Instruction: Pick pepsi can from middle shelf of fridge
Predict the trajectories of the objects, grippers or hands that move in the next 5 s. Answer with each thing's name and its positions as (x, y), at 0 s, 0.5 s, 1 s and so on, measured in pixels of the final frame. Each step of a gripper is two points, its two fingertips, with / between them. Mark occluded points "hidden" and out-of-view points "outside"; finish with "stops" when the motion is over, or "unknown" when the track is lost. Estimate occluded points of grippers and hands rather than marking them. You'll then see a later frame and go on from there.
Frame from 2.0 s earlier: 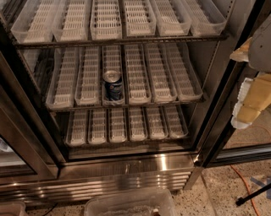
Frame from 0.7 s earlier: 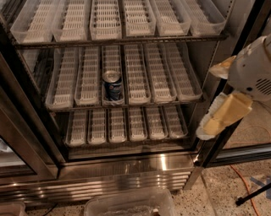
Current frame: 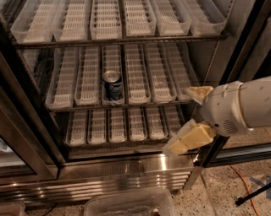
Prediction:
robot gripper: (166, 152)/(186, 90) (161, 149)/(183, 86) (152, 151)/(178, 90) (142, 156)/(173, 98) (128, 165)/(167, 109) (122, 160)/(167, 115) (104, 149)/(155, 113) (91, 143)/(148, 109) (91, 143)/(148, 109) (98, 144)/(153, 109) (104, 144)/(157, 110)

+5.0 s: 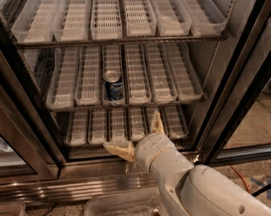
robot gripper: (104, 144)/(157, 110) (103, 143)/(154, 112) (101, 142)/(151, 112) (100, 140)/(149, 111) (97, 138)/(147, 109) (98, 131)/(141, 107) (107, 119)/(129, 109) (112, 117)/(124, 111) (112, 115)/(125, 109) (111, 113)/(127, 105) (109, 111)/(130, 101)

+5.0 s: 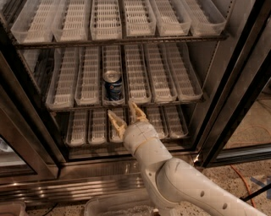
blue pepsi can: (113, 86) (113, 86) (113, 86) (113, 86) (112, 86) (112, 86) (112, 86) (112, 86) (112, 86) (110, 83) (106, 73)
robot gripper: (109, 111)/(130, 101) (106, 107)/(128, 96) (102, 103)/(126, 91) (102, 99)/(124, 88) (101, 94)/(123, 83) (99, 94)/(123, 82) (97, 95)/(123, 81) (98, 93)/(122, 81) (100, 91)/(122, 81) (97, 88)/(119, 77) (94, 81)/(117, 67)

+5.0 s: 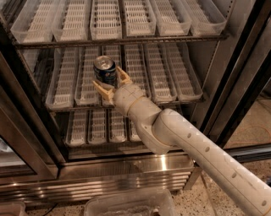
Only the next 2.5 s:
blue pepsi can: (106, 73) (104, 75) (101, 83) (102, 94) (108, 109) (114, 119)
robot gripper: (94, 81)/(117, 67) (92, 82)/(114, 67) (90, 93)/(110, 75) (92, 105)/(108, 85) (100, 121)/(113, 100) (106, 131)/(119, 107)

